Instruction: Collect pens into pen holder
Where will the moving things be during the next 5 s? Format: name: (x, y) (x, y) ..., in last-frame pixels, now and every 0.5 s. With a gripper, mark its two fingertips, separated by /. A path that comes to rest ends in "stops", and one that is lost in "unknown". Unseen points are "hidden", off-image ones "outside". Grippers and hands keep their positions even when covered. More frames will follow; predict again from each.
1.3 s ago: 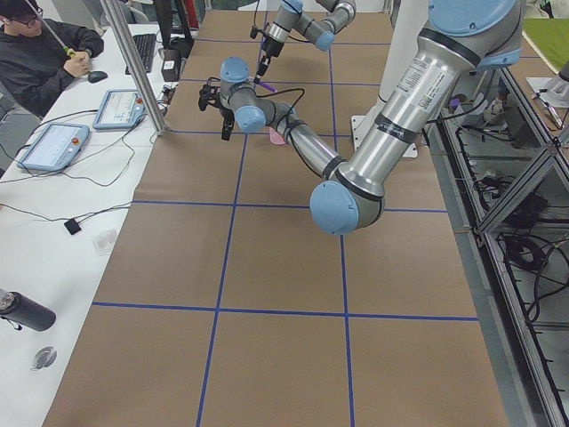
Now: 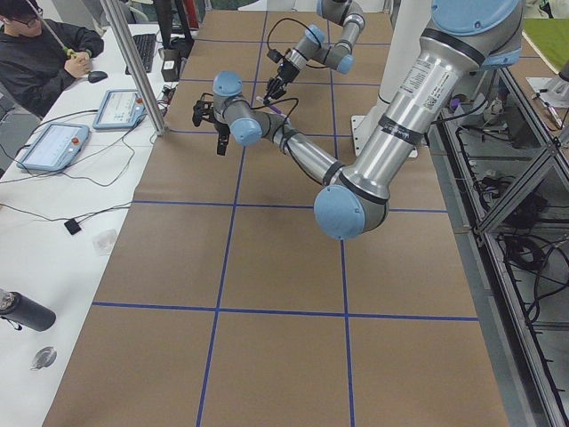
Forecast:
purple pen: (270, 106) (274, 115) (277, 123) (277, 126) stops
robot's left gripper: (222, 154)/(227, 134) (222, 158)/(227, 138) (222, 159)/(227, 139) (215, 166)/(221, 146) (190, 209)/(201, 188) (172, 271)/(189, 245) (189, 315)/(206, 287) (209, 317)/(224, 288) (235, 297)/(246, 267) (240, 303)/(249, 273) (241, 306)/(250, 276)
robot's right gripper: (264, 104)/(263, 103) (268, 111)/(267, 110) (270, 111)/(266, 107) (277, 102)/(270, 93) (271, 77)/(269, 63) (261, 35)/(261, 22) (268, 19)/(267, 9) (268, 16)/(268, 9) (274, 9)/(275, 2) outside outside

